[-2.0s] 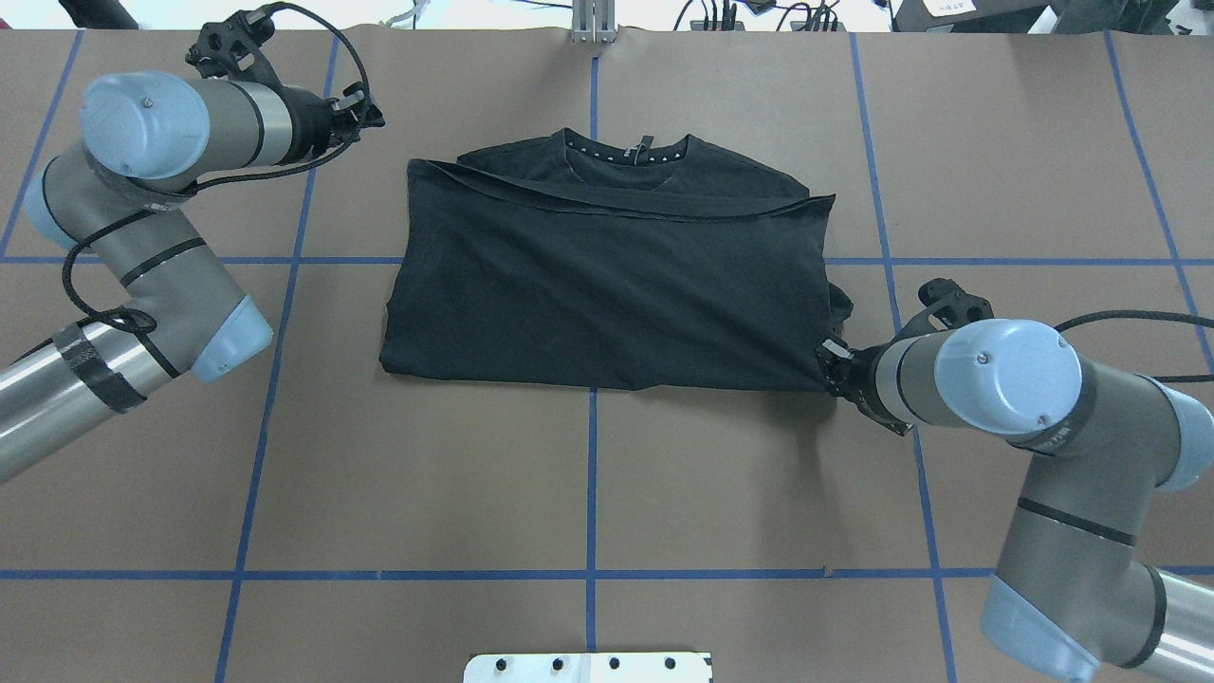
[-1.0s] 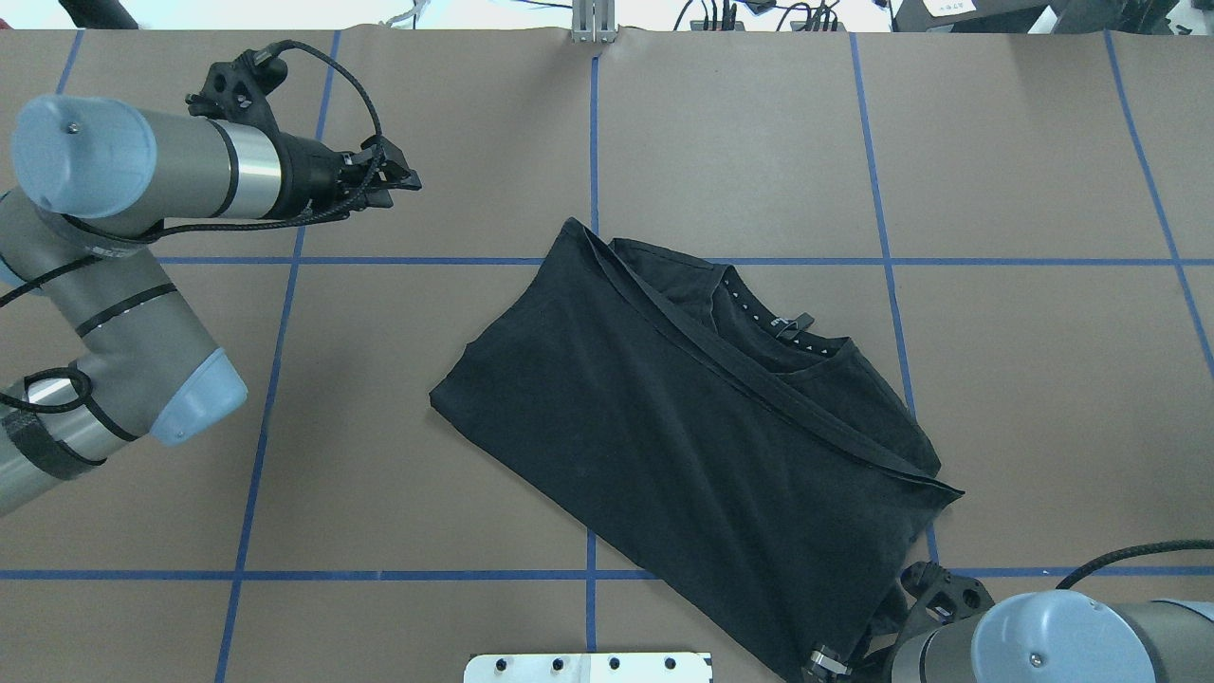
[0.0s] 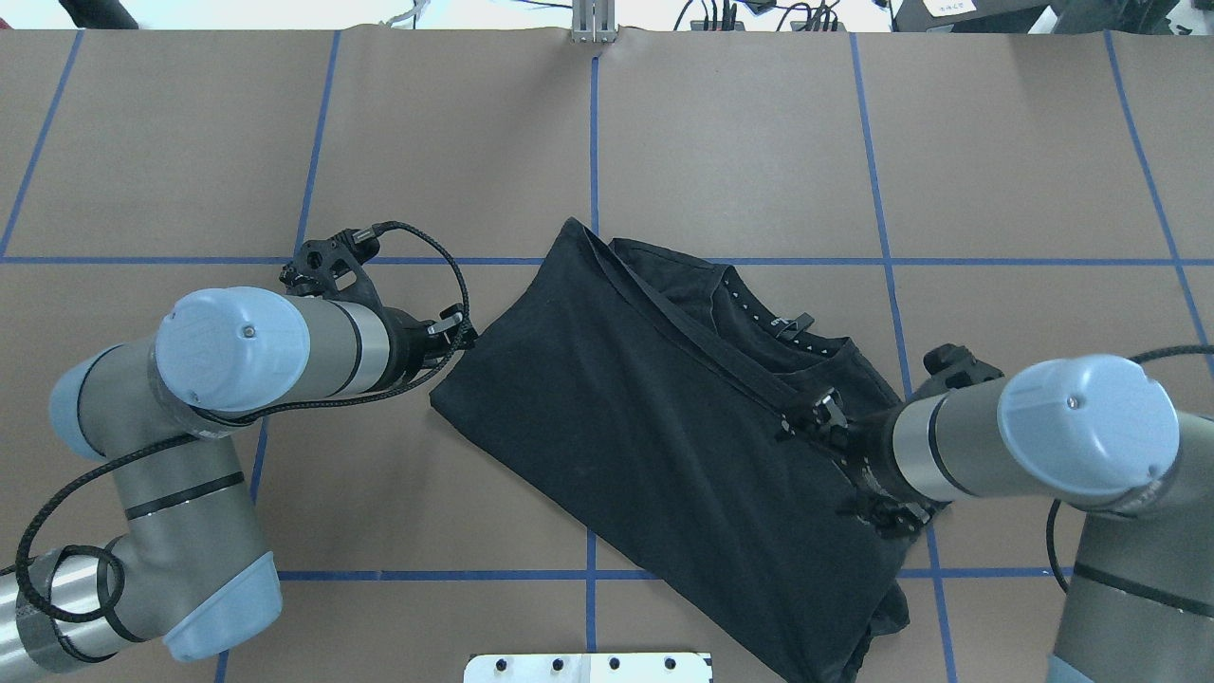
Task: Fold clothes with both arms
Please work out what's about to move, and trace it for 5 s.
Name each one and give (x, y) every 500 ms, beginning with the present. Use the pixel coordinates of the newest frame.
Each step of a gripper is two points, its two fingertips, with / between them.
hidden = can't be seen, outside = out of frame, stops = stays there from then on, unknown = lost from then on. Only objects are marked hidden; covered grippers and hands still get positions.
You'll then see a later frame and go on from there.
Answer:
black T-shirt: (713, 434) (713, 434) (713, 434) (713, 434) (713, 434) (713, 434) (689, 429) (613, 366) (570, 305) (561, 297) (560, 296)
robot's left gripper: (435, 355)/(468, 337) (429, 390)/(461, 373) (420, 402)/(452, 385) (420, 409)/(449, 394) (426, 409)/(452, 397) (436, 402)/(442, 399) (423, 353)/(424, 353) (400, 211)/(401, 211) (442, 97)/(443, 96) (425, 73)/(451, 67) (345, 128)/(404, 116)
robot's right gripper: (785, 441)/(840, 508) (794, 344)/(846, 408) (808, 332)/(861, 391) (810, 329)/(862, 388) (810, 329)/(863, 388) (809, 330)/(862, 388) (809, 329)/(862, 388) (811, 324)/(864, 384) (813, 318)/(866, 377) (766, 313)/(819, 369) (673, 394)/(741, 428)

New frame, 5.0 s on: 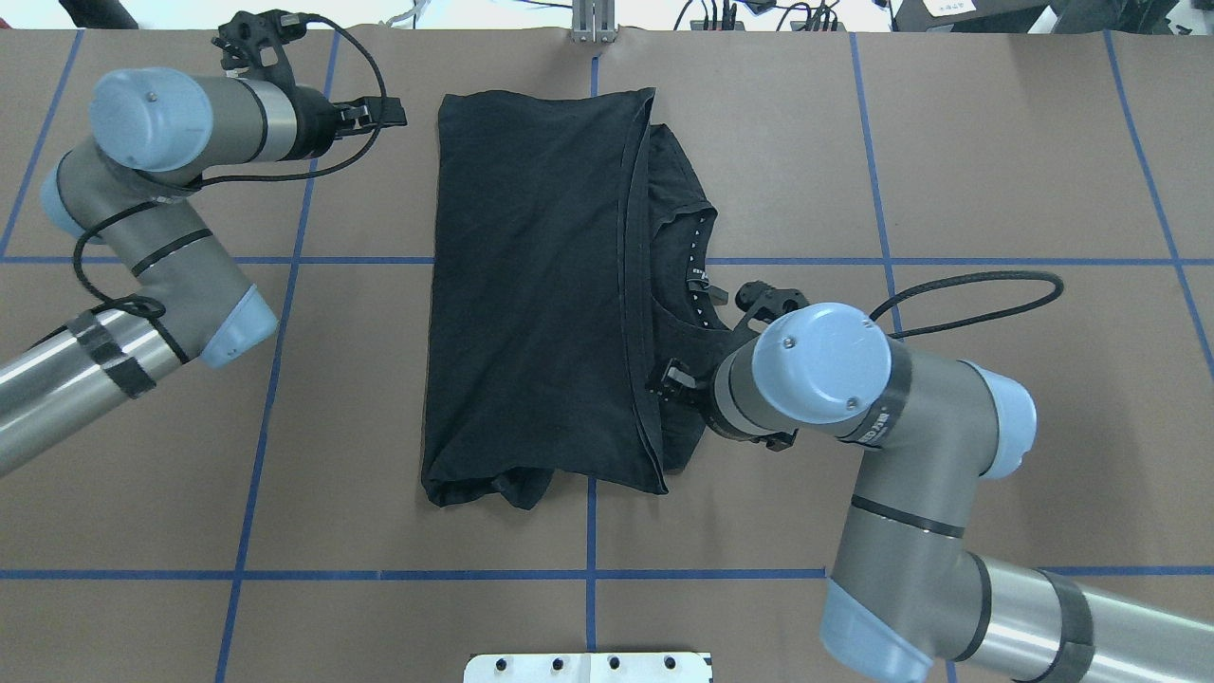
black T-shirt: (560, 296) (560, 296) (560, 296) (560, 296) (560, 296) (573, 318) (579, 328) stops
robot's left gripper: (343, 129)/(403, 117) (301, 148)/(363, 136) (295, 152)/(356, 140) (292, 156)/(353, 144) (292, 157)/(353, 144) (294, 157)/(355, 143) (294, 157)/(356, 144) (291, 156)/(352, 143) (285, 158)/(347, 145) stops
robot's right gripper: (671, 395)/(740, 429) (636, 447)/(702, 449) (641, 459)/(685, 451) (650, 465)/(670, 460) (669, 459)/(670, 459) (703, 505)/(704, 505) (700, 499)/(727, 499) (676, 457)/(749, 453) (663, 452)/(734, 441) (680, 459)/(749, 440) (702, 458)/(771, 436)

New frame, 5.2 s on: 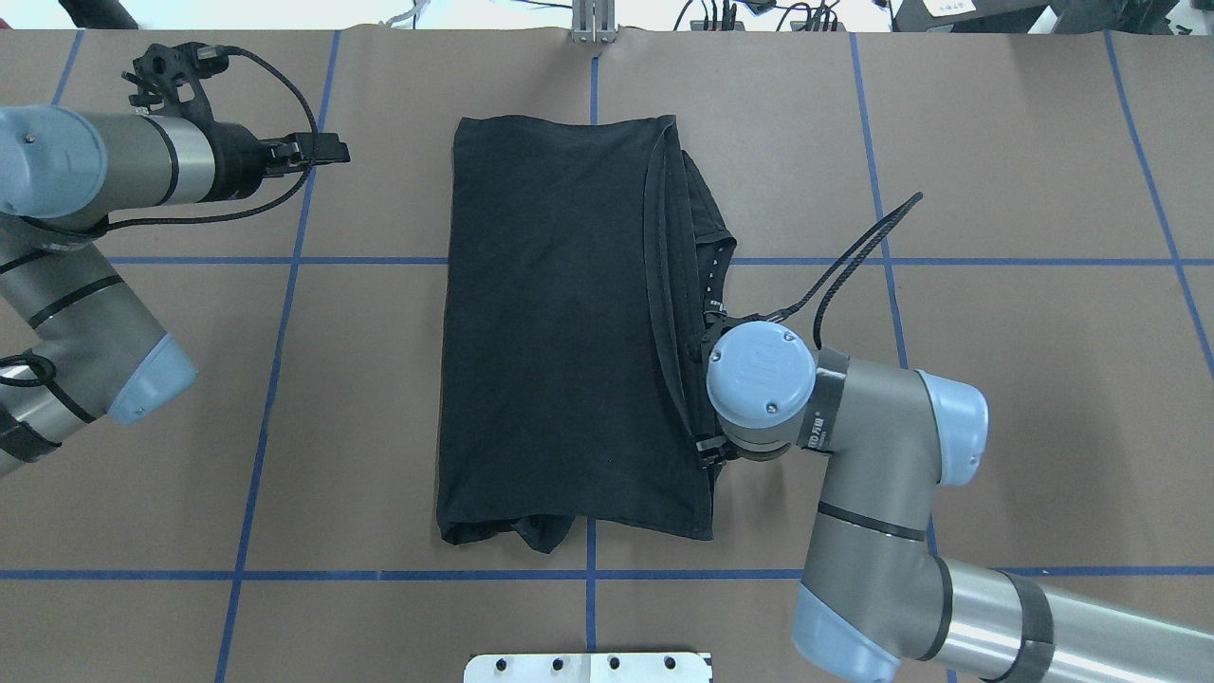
robot's left gripper: (283, 166)/(345, 154) (284, 167)/(345, 155) (255, 196)/(316, 184) (247, 201)/(308, 189) stops
robot's right gripper: (726, 458)/(795, 434) (738, 453)/(809, 428) (675, 430)/(744, 407) (670, 430)/(737, 407) (677, 431)/(743, 407) (705, 413)/(770, 387) (740, 390)/(808, 364) (686, 353)/(754, 331) (671, 312)/(736, 294) (711, 281)/(775, 262) (698, 304)/(770, 317)

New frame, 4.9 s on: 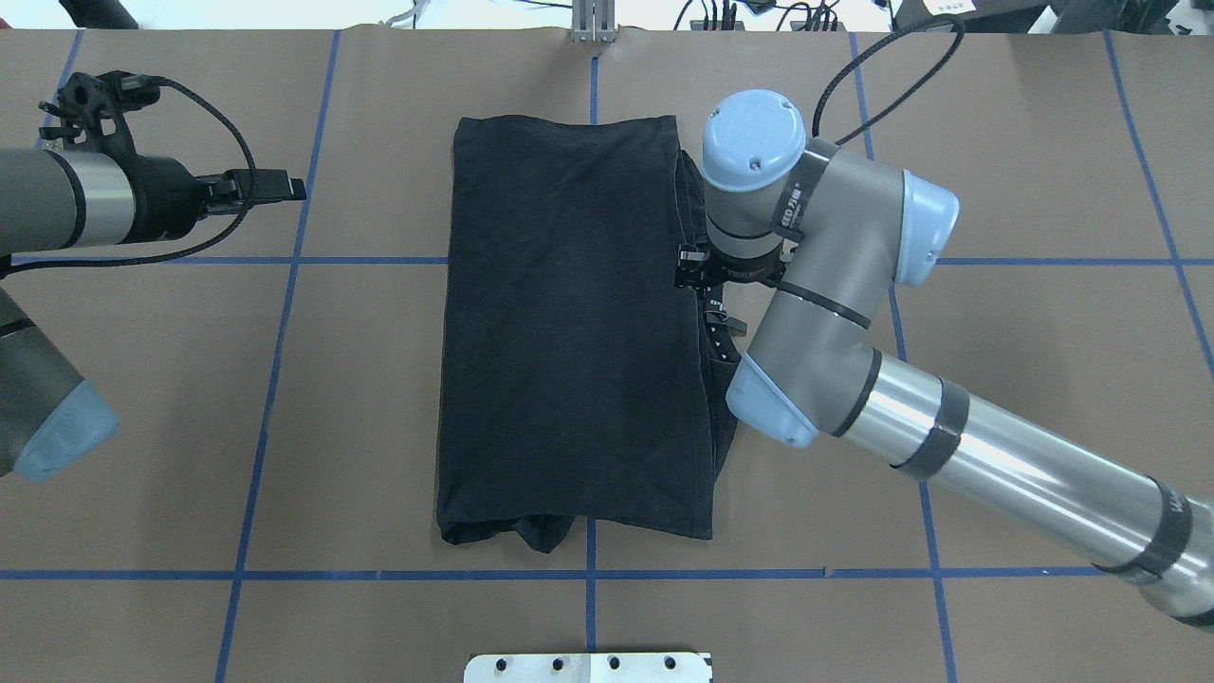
black T-shirt: (579, 328) (579, 328) (579, 328) (579, 328) (579, 328) (579, 328) (579, 328) (579, 328) (580, 330) (597, 347) (605, 357)
robot's left gripper: (240, 202)/(302, 190) (242, 202)/(304, 190) (243, 203)/(304, 191) (243, 203)/(304, 191) (242, 202)/(303, 190) (242, 202)/(303, 190) (242, 201)/(304, 189) (242, 201)/(303, 188) (251, 207)/(309, 188) (333, 288)/(386, 256) (425, 440)/(478, 400)
robot's right gripper: (706, 294)/(777, 293) (675, 336)/(730, 384) (668, 399)/(706, 463) (664, 441)/(701, 507) (674, 454)/(710, 518) (677, 459)/(711, 517) (684, 472)/(703, 505) (687, 477)/(699, 497) (690, 480)/(693, 484) (718, 497)/(721, 500) (731, 504)/(733, 508)

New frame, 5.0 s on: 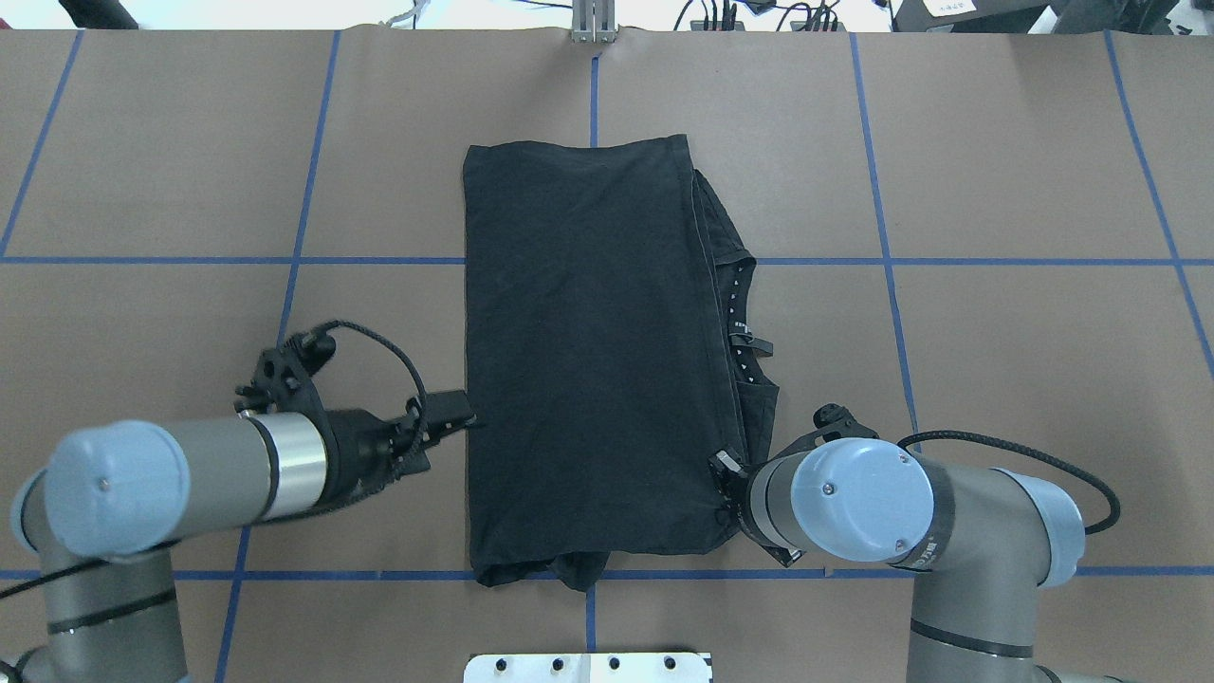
black T-shirt: (605, 357) (605, 358) (605, 359) (605, 359) (605, 359) (599, 380) (594, 421) (594, 473) (592, 489) (593, 473) (601, 428)
robot's left gripper: (426, 443)/(479, 403) (443, 538)/(499, 502) (458, 561)/(500, 534) (476, 553)/(490, 544) (481, 551)/(481, 550) (464, 566)/(464, 565) (459, 578)/(460, 578) (445, 623)/(446, 622) (441, 641)/(442, 640) (448, 584)/(449, 583) (463, 495)/(463, 494)
robot's right gripper: (731, 505)/(733, 508) (727, 511)/(730, 514) (727, 511)/(729, 514) (728, 511)/(730, 514) (728, 511)/(730, 514) (725, 510)/(727, 513) (727, 548)/(729, 552) (736, 611)/(739, 615) (757, 592)/(761, 597) (748, 504)/(751, 508) (732, 433)/(734, 437)

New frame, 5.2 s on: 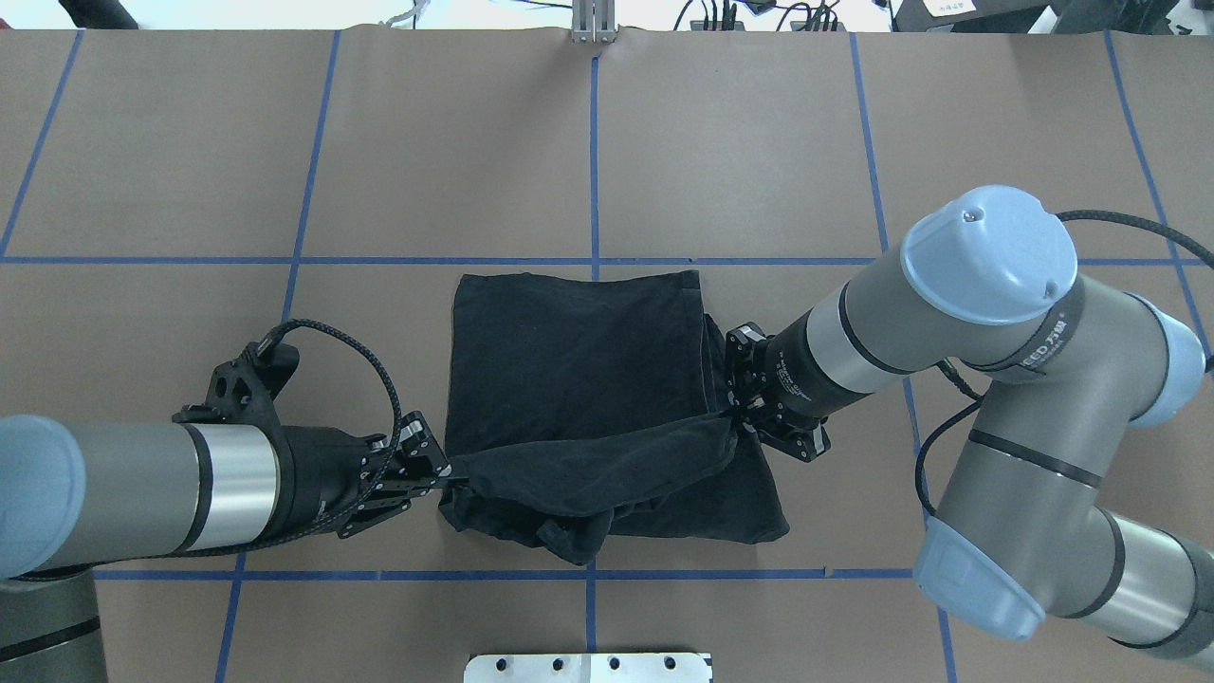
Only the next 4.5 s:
robot's left gripper: (463, 470)/(464, 469) (484, 365)/(484, 365) (452, 259)/(461, 249) (394, 202)/(435, 163) (360, 203)/(414, 167) (223, 217)/(290, 220) (5, 192)/(71, 225) outside outside outside
robot's right gripper: (729, 419)/(731, 423) (731, 376)/(734, 380) (714, 277)/(724, 288) (704, 163)/(746, 212) (790, 170)/(839, 221) (979, 201)/(1046, 236) (1210, 235)/outside outside outside outside

